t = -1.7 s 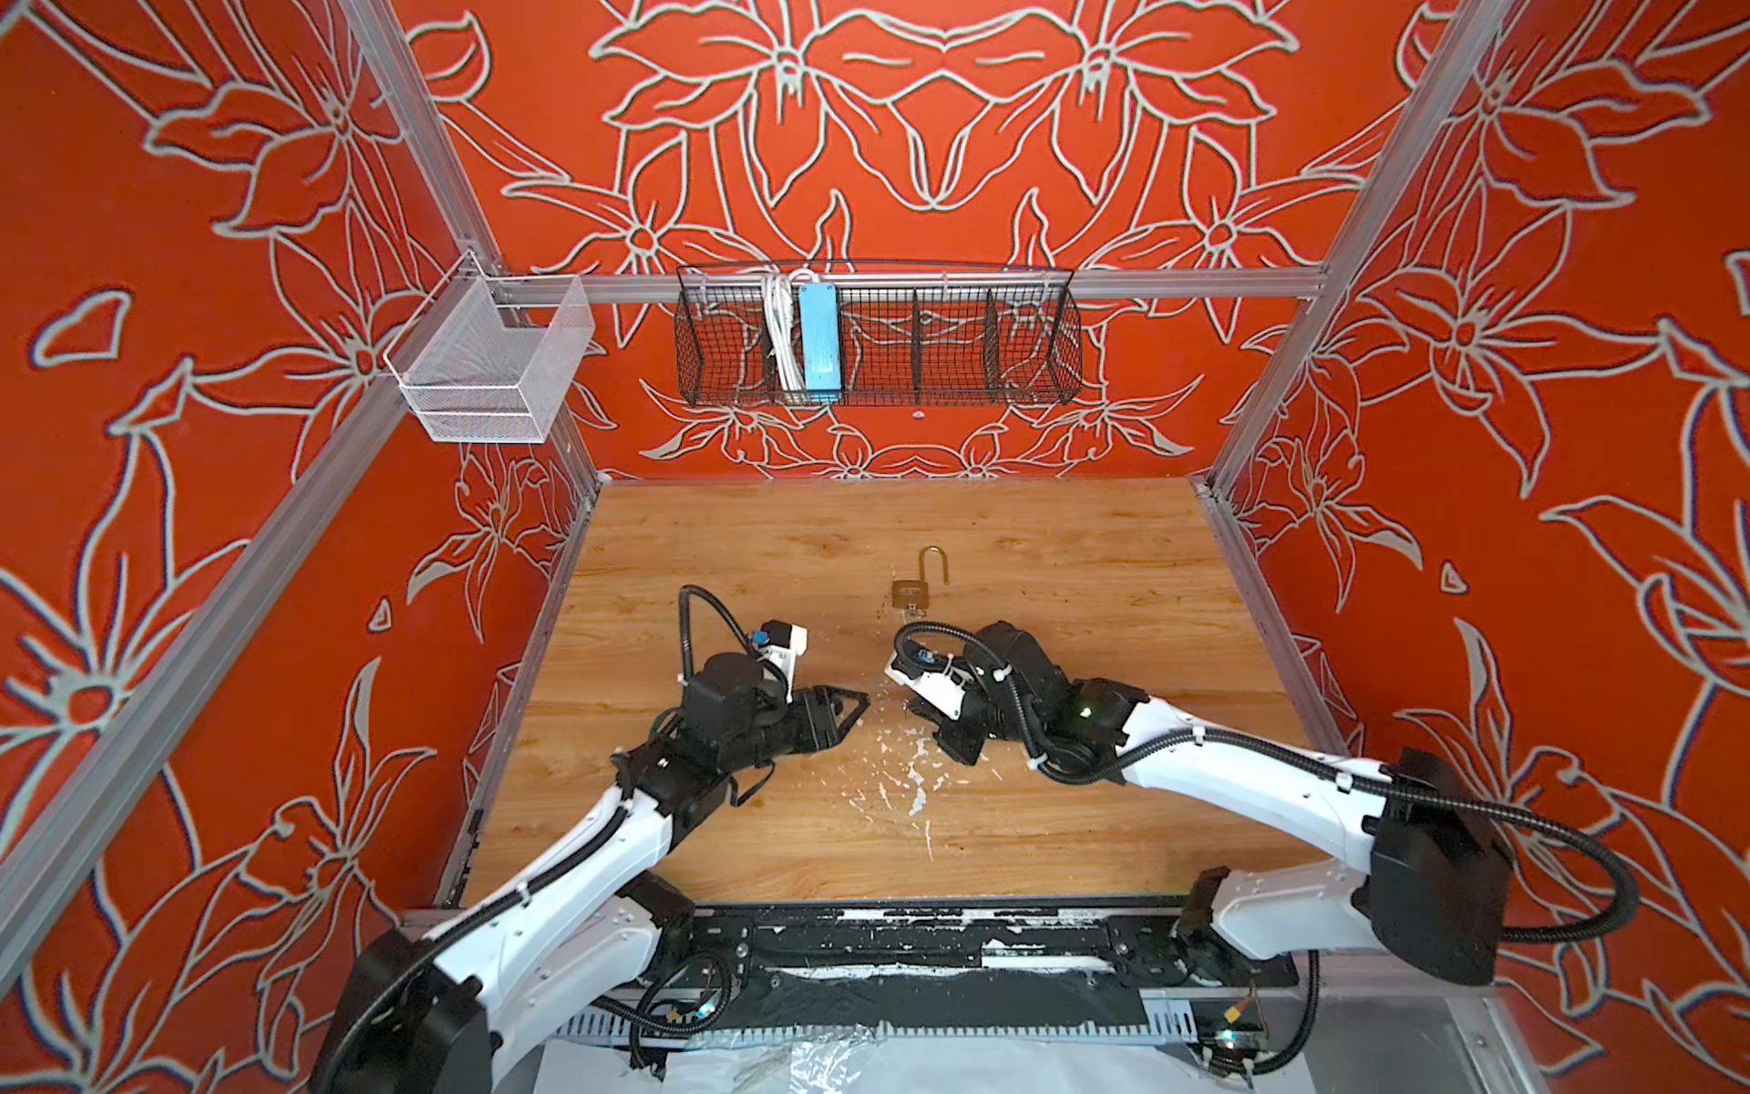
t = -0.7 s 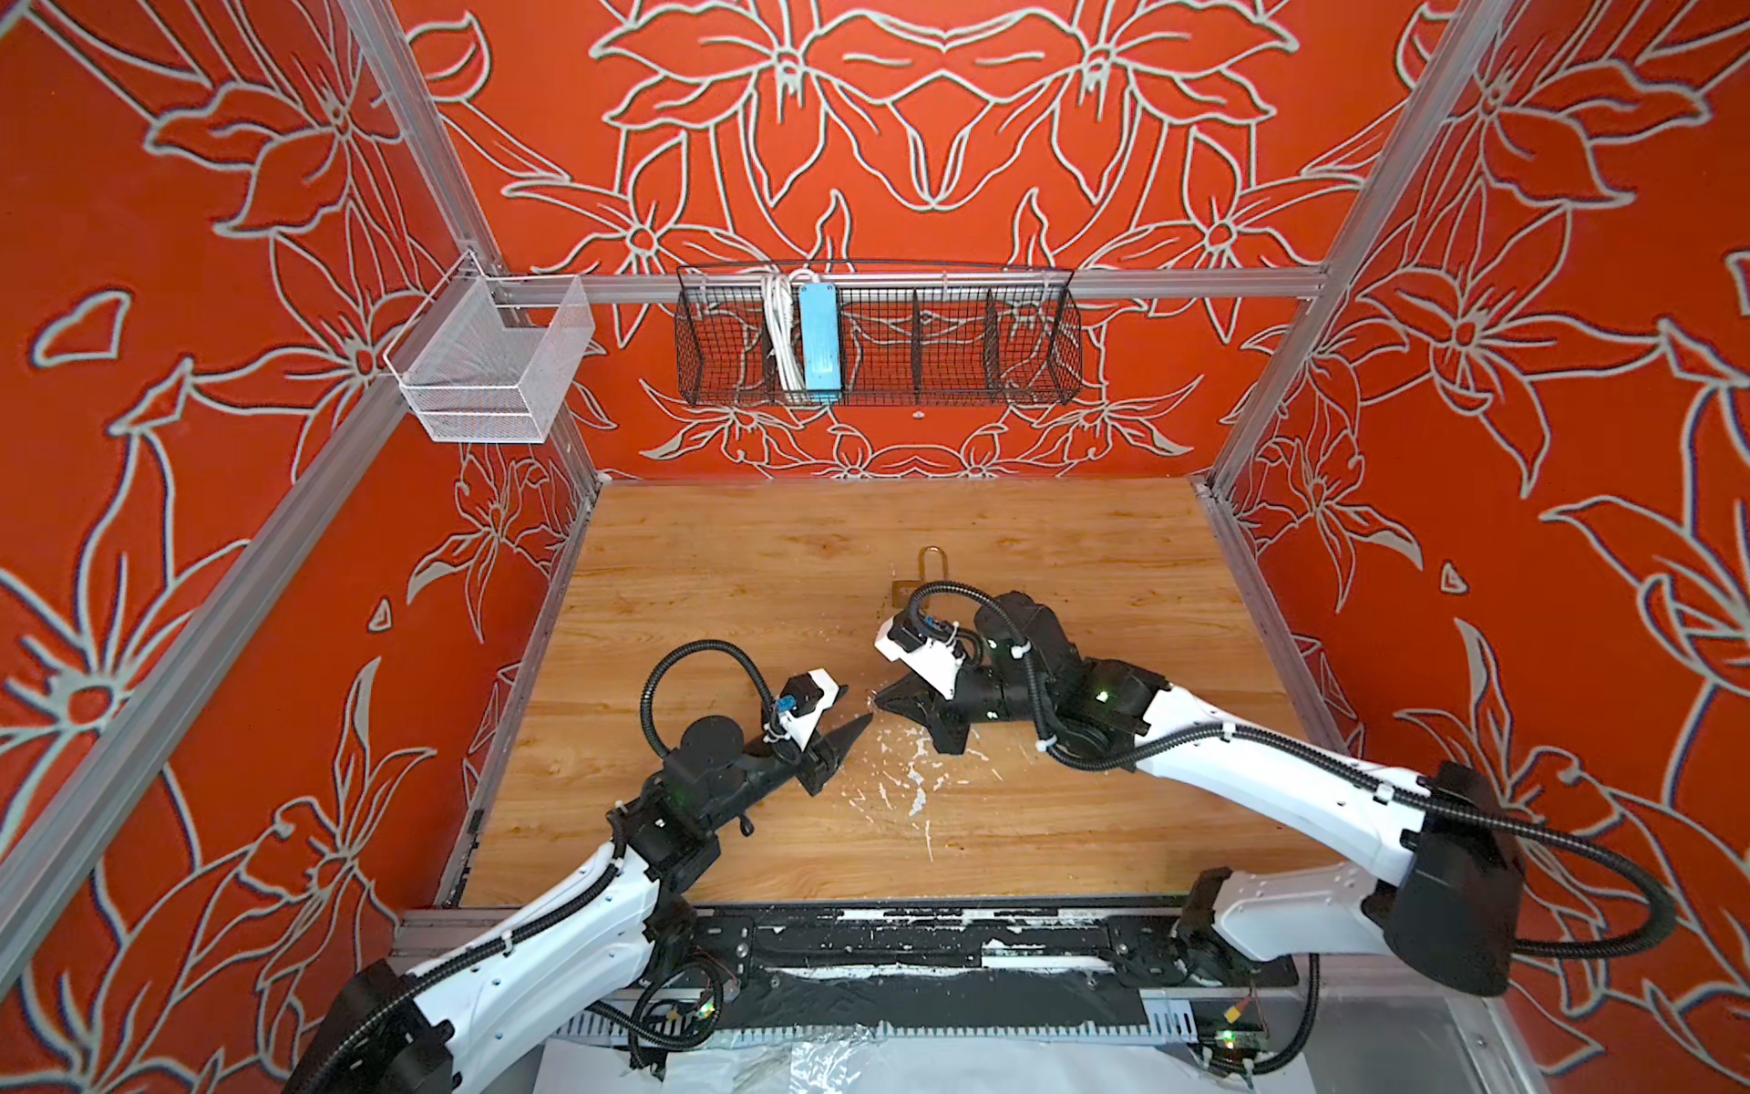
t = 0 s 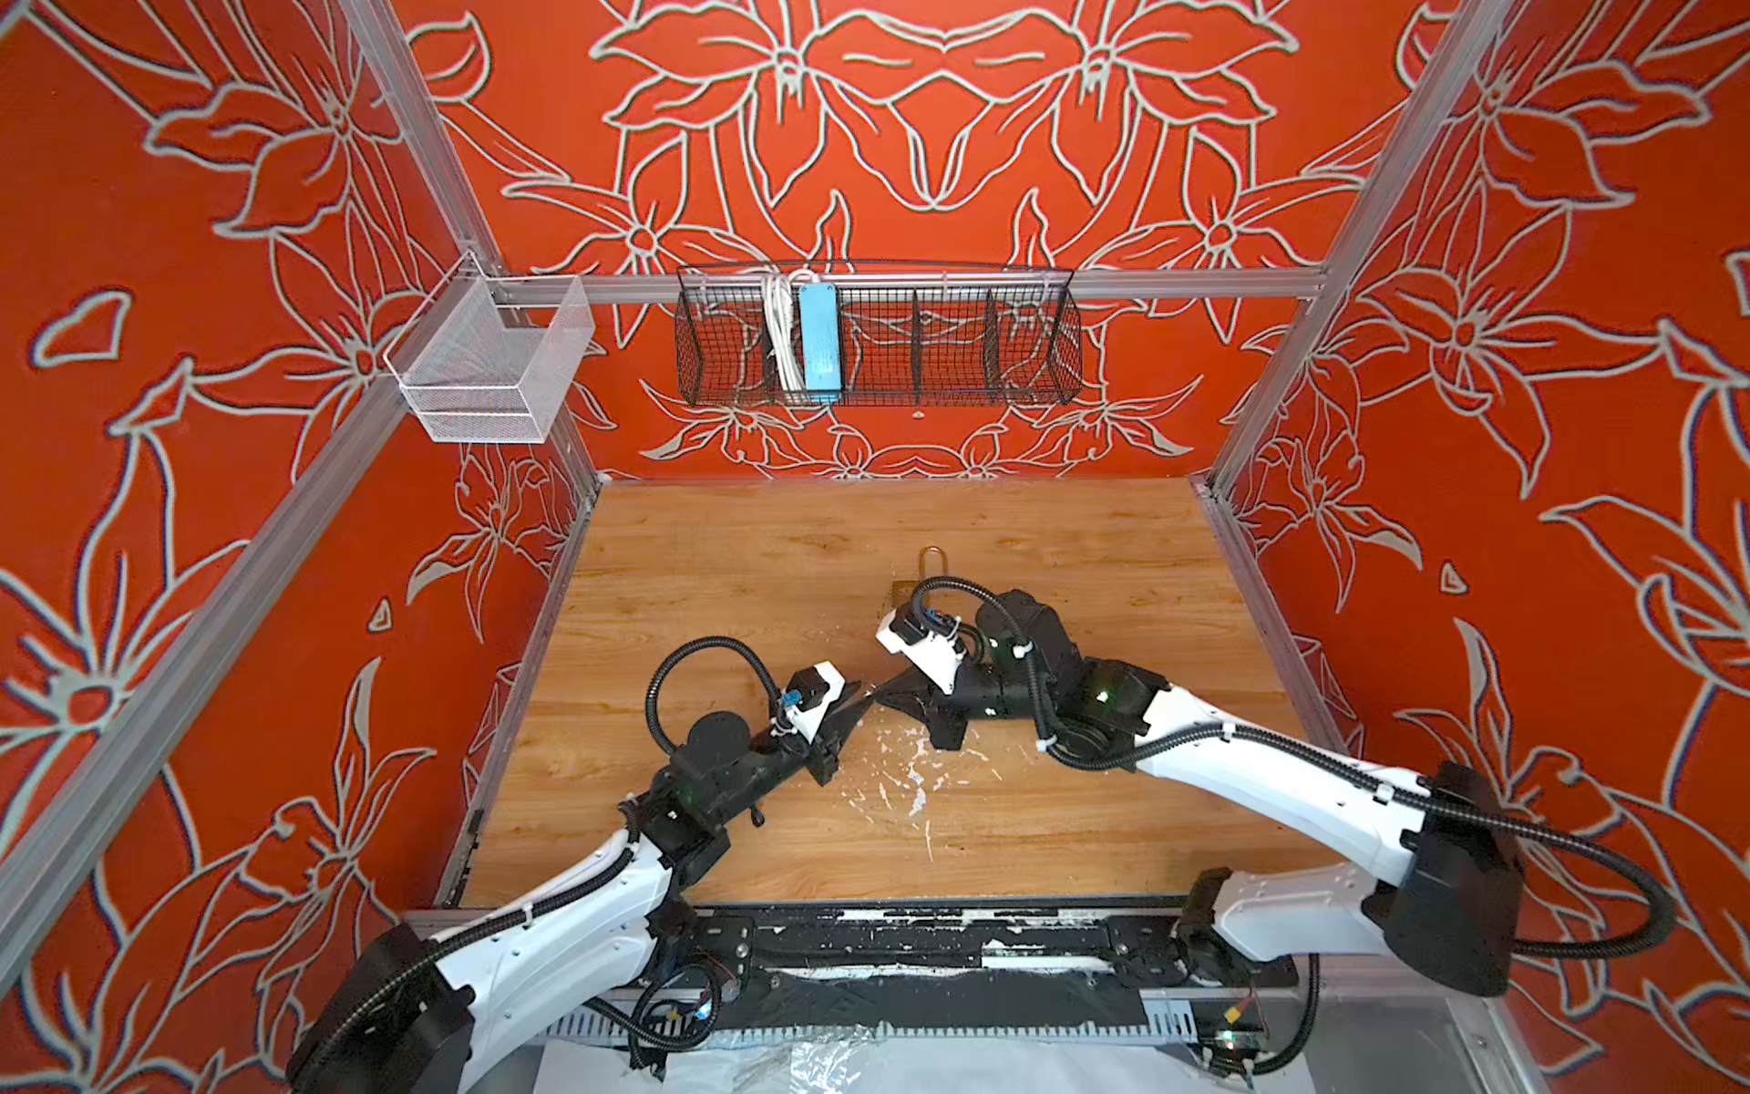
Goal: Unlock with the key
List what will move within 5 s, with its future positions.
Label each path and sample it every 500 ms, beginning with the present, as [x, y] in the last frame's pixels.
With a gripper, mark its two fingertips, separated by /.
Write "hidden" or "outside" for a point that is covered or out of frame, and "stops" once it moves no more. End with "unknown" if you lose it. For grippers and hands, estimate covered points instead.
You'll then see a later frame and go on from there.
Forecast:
small silver key: [870, 692] [878, 692] [893, 697] [898, 712] [886, 728] [894, 725] [891, 733] [889, 738] stops
robot's left gripper: [862, 686]/[872, 698] [871, 700]/[872, 701] [883, 692]/[883, 692] [888, 736]/[888, 737] [863, 733]/[864, 734] [870, 730]/[871, 731] [874, 747]/[874, 748] [869, 751]/[870, 752] [878, 748]/[878, 749] [880, 739]/[880, 740] [889, 757]/[889, 757]
robot's right gripper: [875, 698]/[876, 697] [879, 689]/[879, 688] [918, 681]/[934, 661] [943, 728]/[961, 685] [919, 763]/[928, 718] [913, 750]/[922, 701] [899, 734]/[903, 705] [889, 737]/[890, 714] [891, 736]/[892, 706] [925, 729]/[932, 688] [908, 740]/[909, 712]

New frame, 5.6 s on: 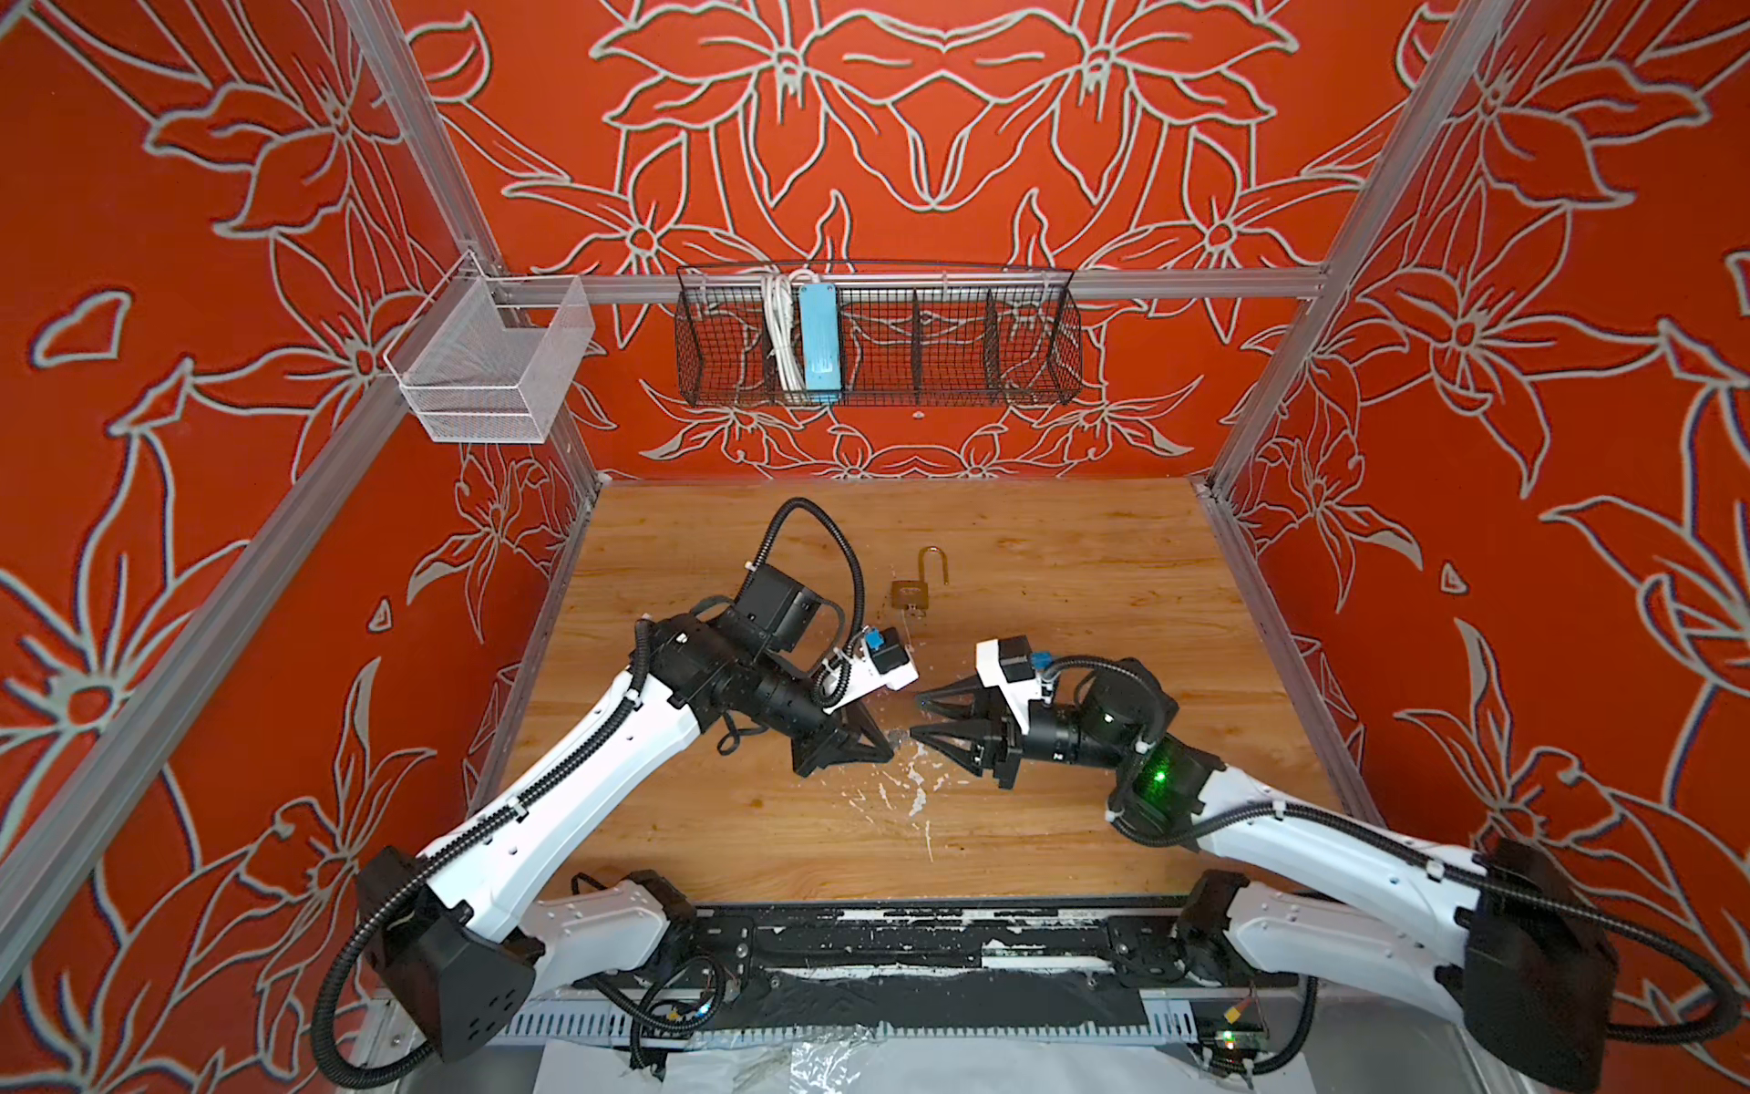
small silver key: [900, 749] [902, 733] [902, 732] [899, 728] [895, 722] [900, 693] [901, 676] [898, 678] [897, 680] [897, 672] [886, 670]
robot's left gripper: [889, 754]/[889, 755] [892, 737]/[892, 738] [894, 736]/[894, 737] [892, 739]/[892, 740] [892, 740]/[892, 741] [879, 717]/[892, 762] [882, 692]/[899, 728] [881, 675]/[896, 708] [891, 684]/[895, 694] [889, 685]/[889, 686] [873, 674]/[874, 674]
robot's right gripper: [911, 732]/[914, 704] [906, 741]/[908, 711] [894, 740]/[894, 711] [893, 730]/[894, 724] [896, 729]/[896, 727] [906, 702]/[907, 700] [906, 674]/[907, 672] [903, 677]/[903, 675] [902, 679]/[902, 677] [911, 693]/[914, 675] [971, 730]/[993, 680]

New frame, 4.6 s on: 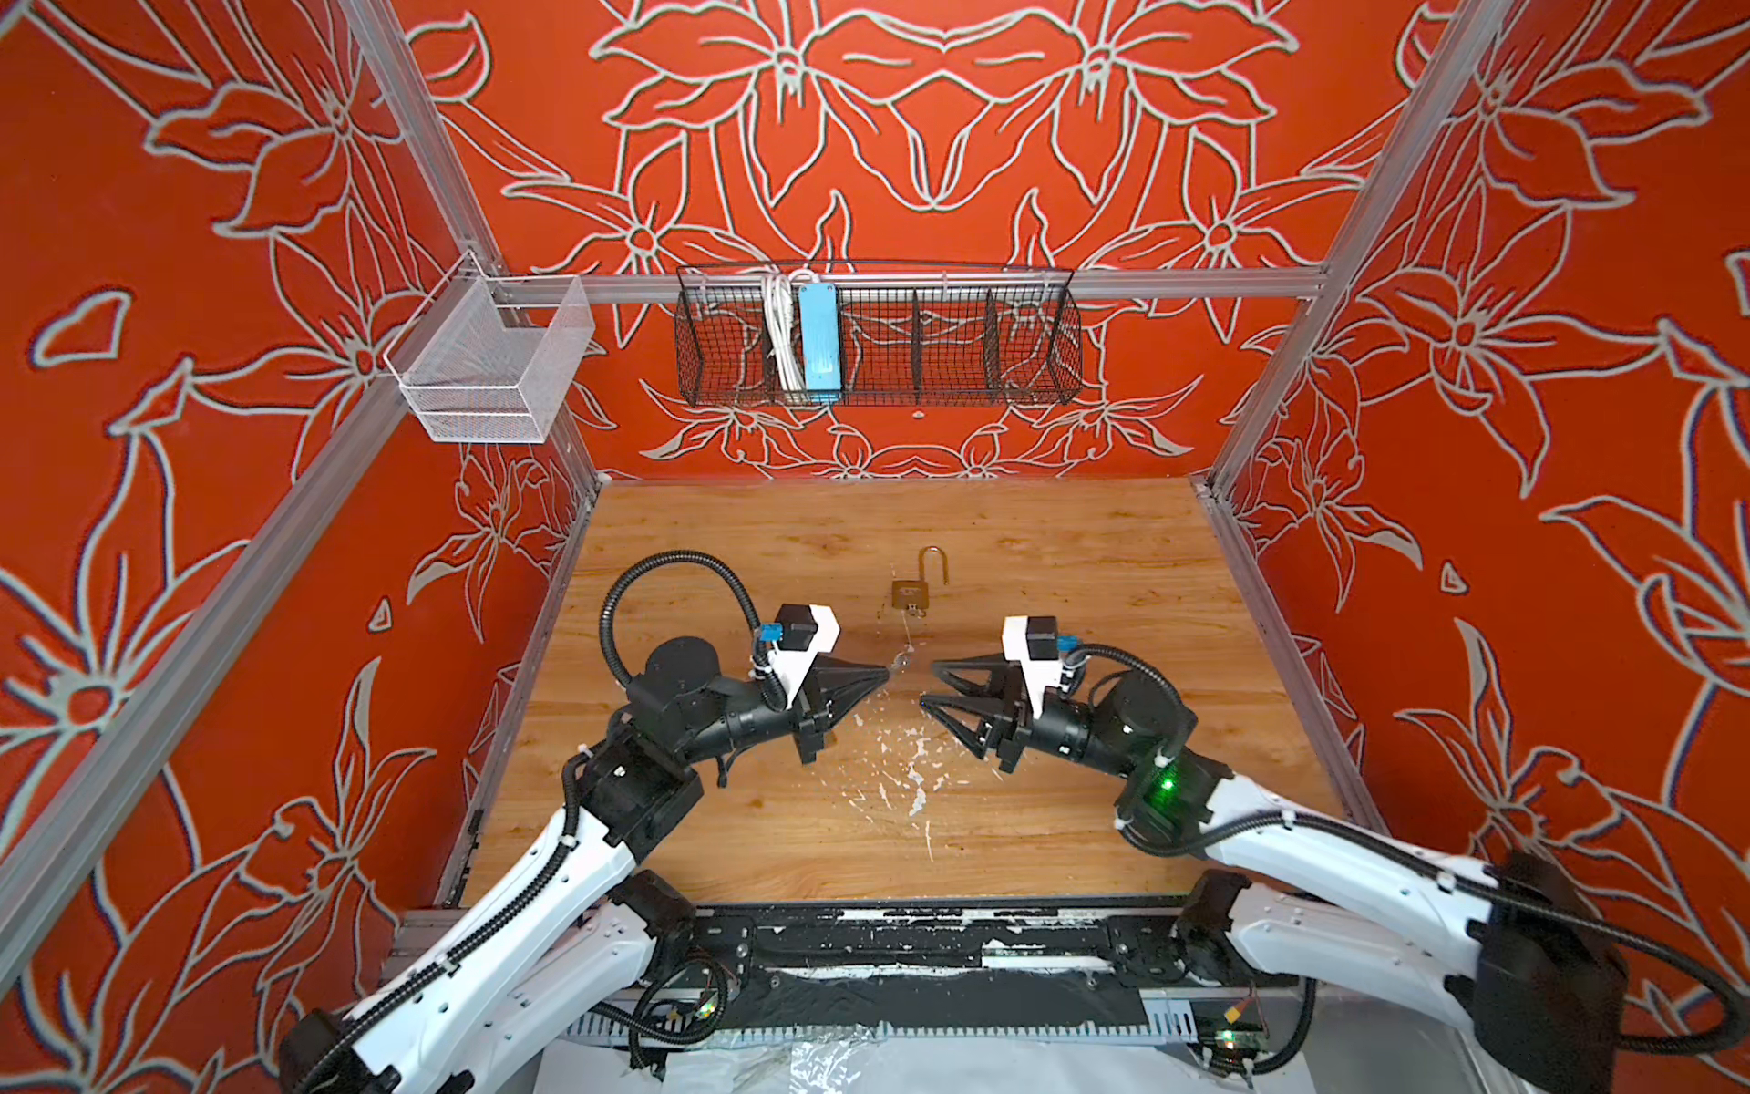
small silver key: [897, 670] [886, 676] [886, 704] stops
robot's left gripper: [885, 674]/[886, 675] [867, 692]/[867, 693] [870, 708]/[870, 709] stops
robot's right gripper: [922, 701]/[930, 671] [962, 741]/[982, 687] [921, 744]/[926, 695] [902, 734]/[905, 687] [892, 723]/[893, 692] [893, 722]/[893, 703] [896, 716]/[896, 710] stops

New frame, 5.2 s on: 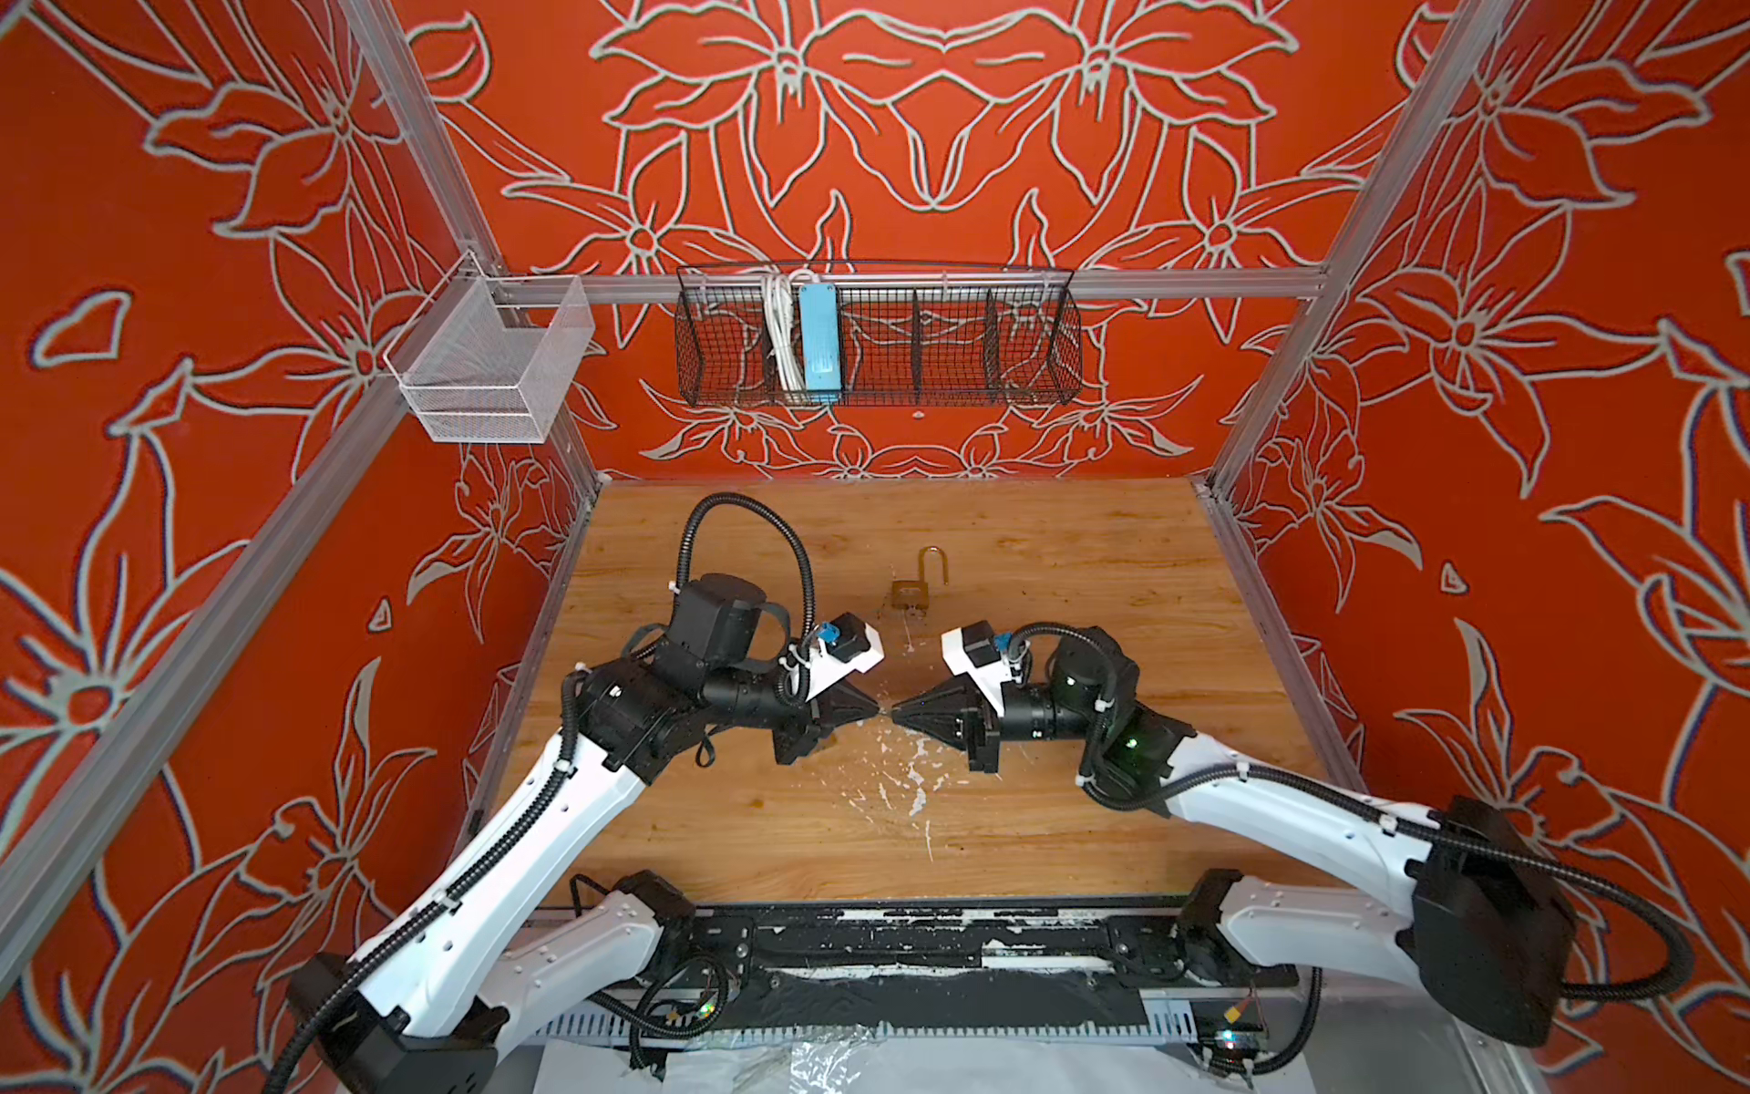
small silver key: [886, 711] [886, 708] [916, 676] [942, 681] [954, 711] [962, 736] [960, 742] [958, 741] [952, 736] [937, 732] [914, 729]
robot's left gripper: [876, 709]/[876, 709] [879, 705]/[879, 706] [835, 632]/[881, 691] [772, 680]/[836, 672] [767, 750]/[824, 718] [793, 737]/[837, 716] [796, 748]/[835, 730] [807, 746]/[833, 734] [844, 719]/[862, 697] [850, 718]/[854, 693] [871, 710]/[873, 684]
robot's right gripper: [893, 720]/[893, 717] [895, 717]/[895, 715] [916, 682]/[917, 681] [954, 694]/[955, 693] [964, 733]/[964, 733] [974, 747]/[975, 746] [973, 752]/[974, 751] [973, 752]/[974, 752] [967, 729]/[968, 728] [951, 740]/[951, 739] [923, 732]/[924, 731]

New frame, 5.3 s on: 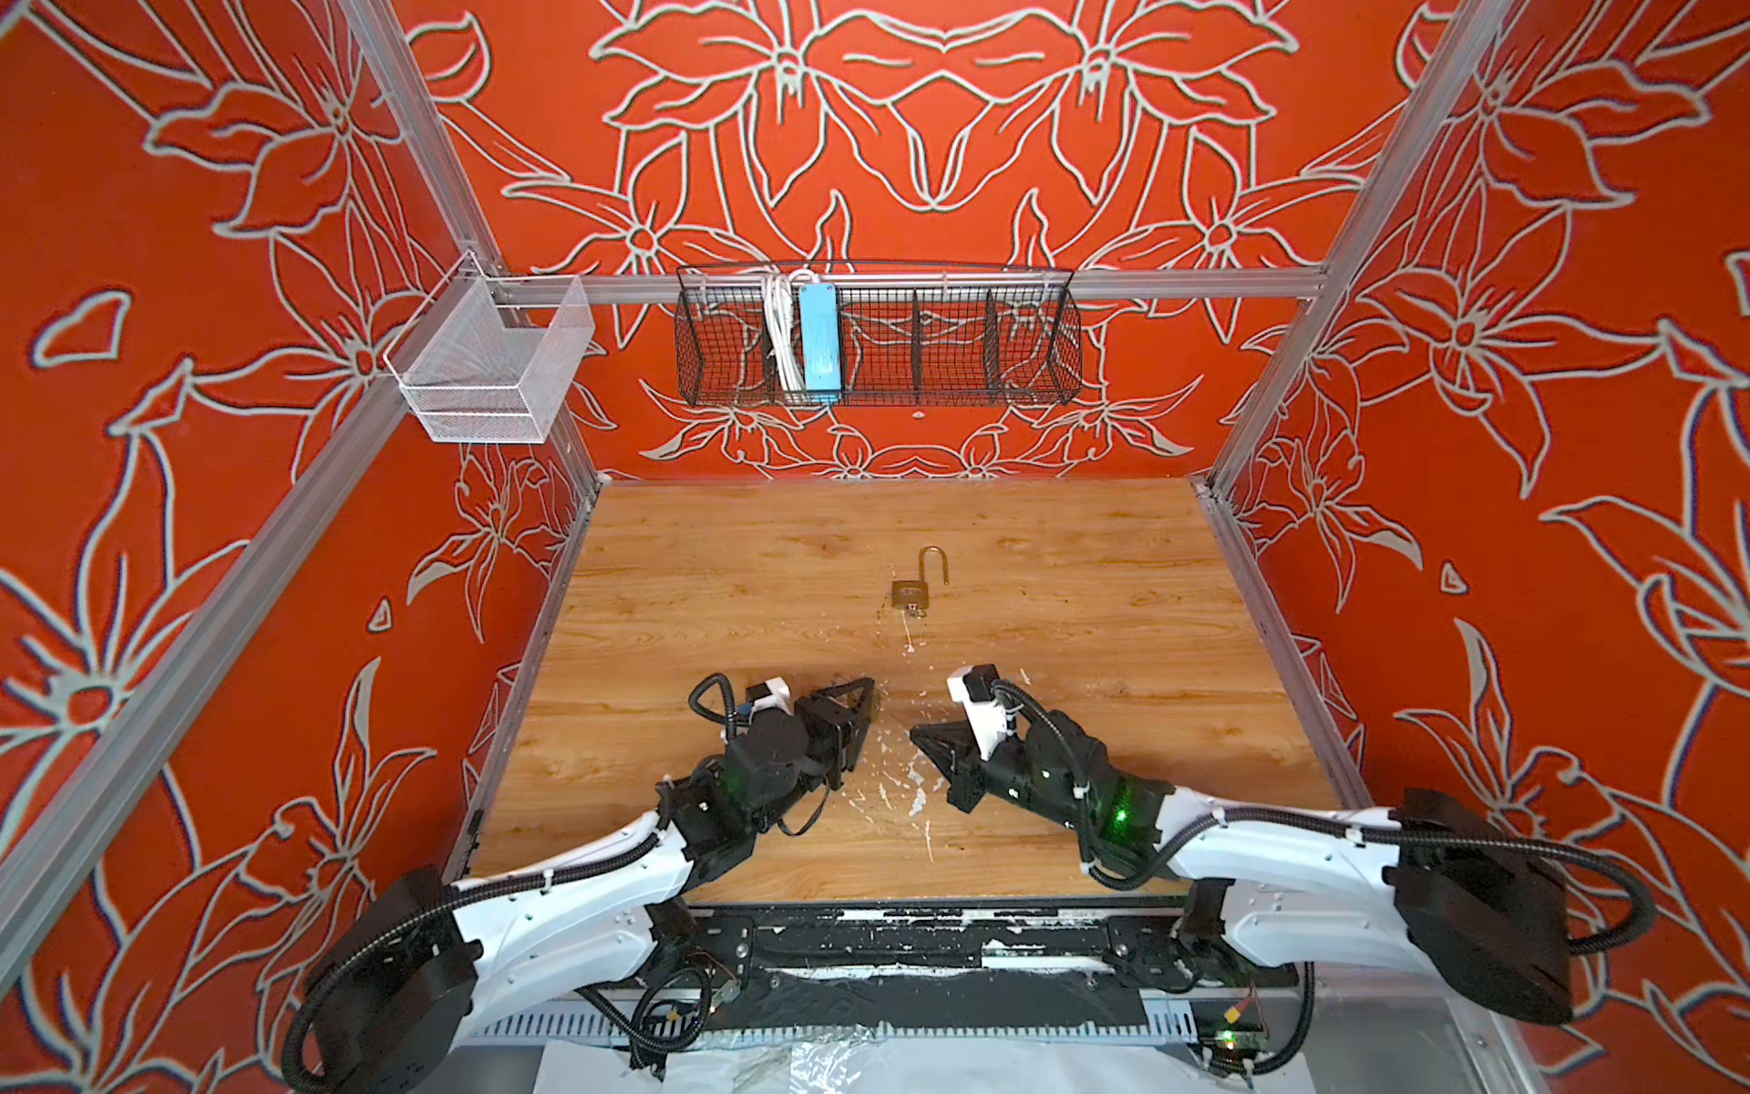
small silver key: [900, 728] [889, 717] [886, 718] [884, 722] [881, 715] [879, 716] [874, 718] [869, 717] [863, 714] stops
robot's right gripper: [912, 734]/[913, 733] [903, 725]/[903, 724] [900, 724]/[901, 723] [896, 739]/[897, 738] [892, 723]/[893, 722] [890, 727]/[892, 726] [885, 726]/[886, 725] [880, 728]/[882, 727] [875, 725]/[876, 724] stops

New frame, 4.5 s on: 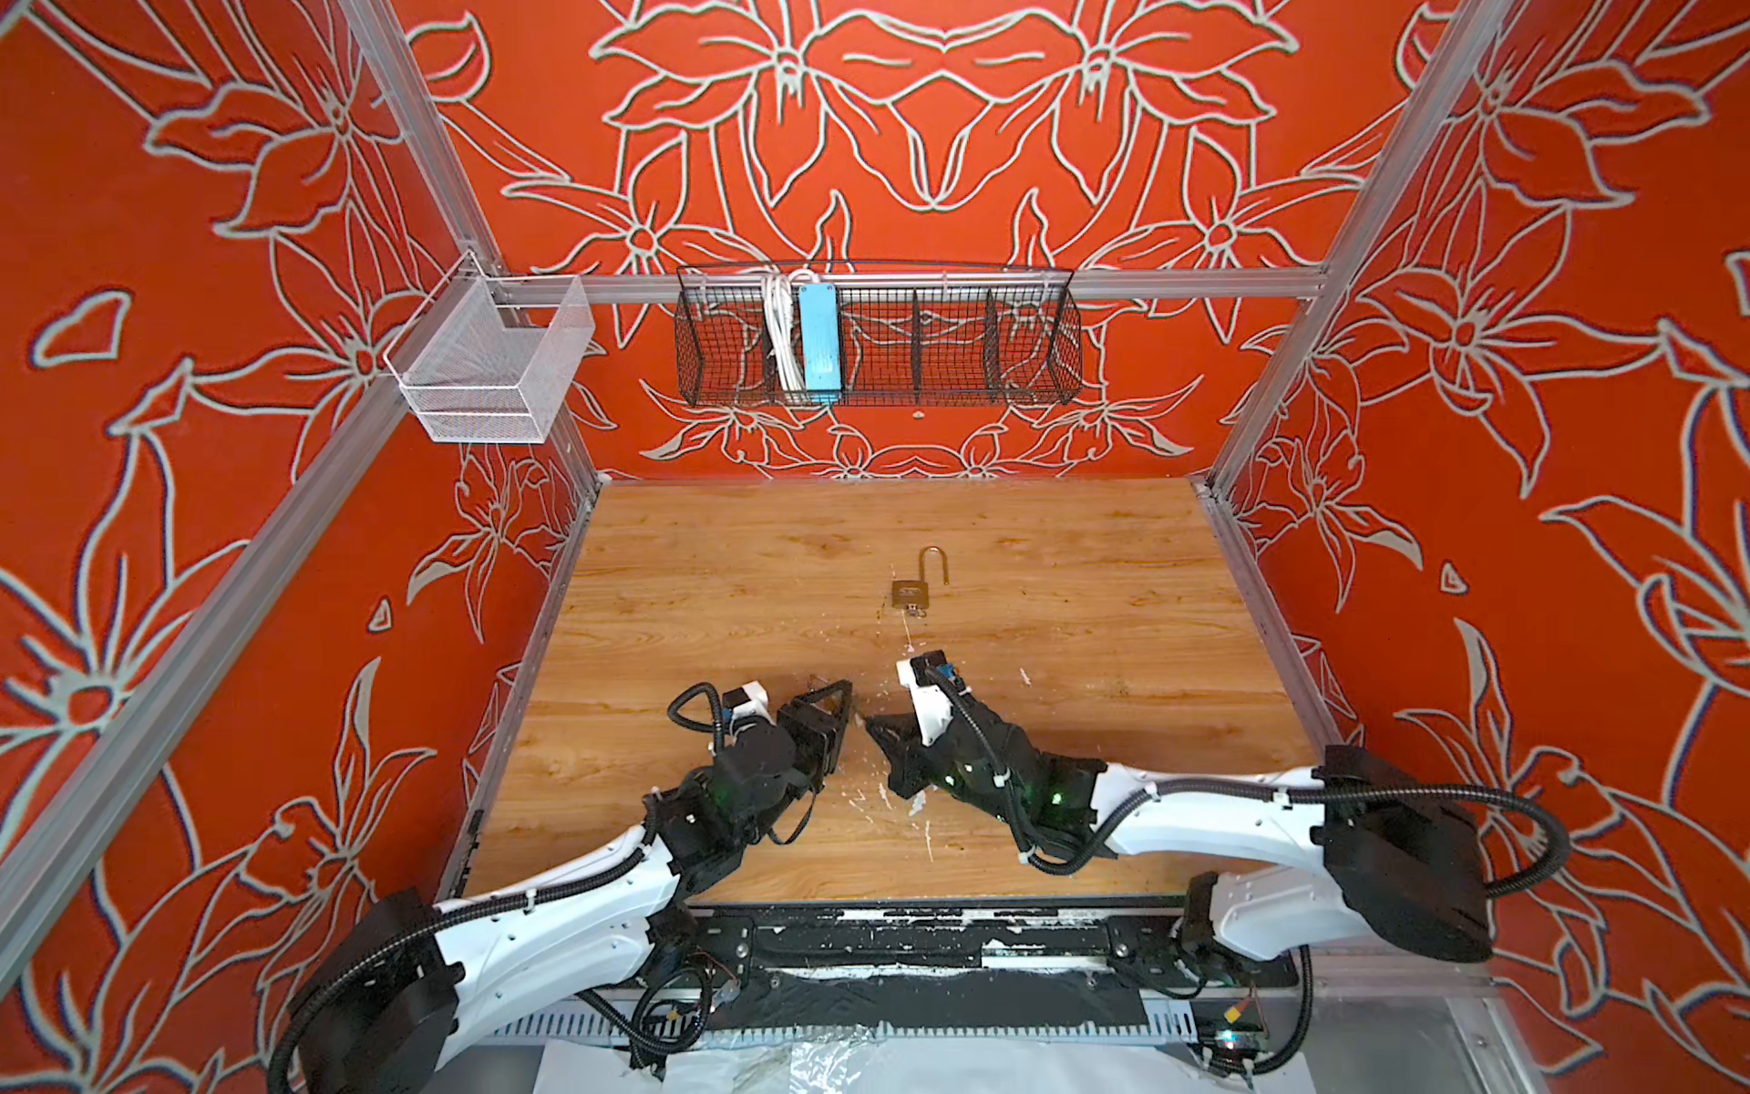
robot's right gripper: [869, 720]/[871, 720] [870, 712]/[871, 712] [873, 709]/[874, 709] [872, 703]/[874, 703] [875, 692]/[877, 692] [875, 697]/[886, 689] [909, 749]/[923, 735] [878, 740]/[888, 729] [865, 724]/[876, 712] [859, 712]/[865, 706] [875, 693]/[881, 690]

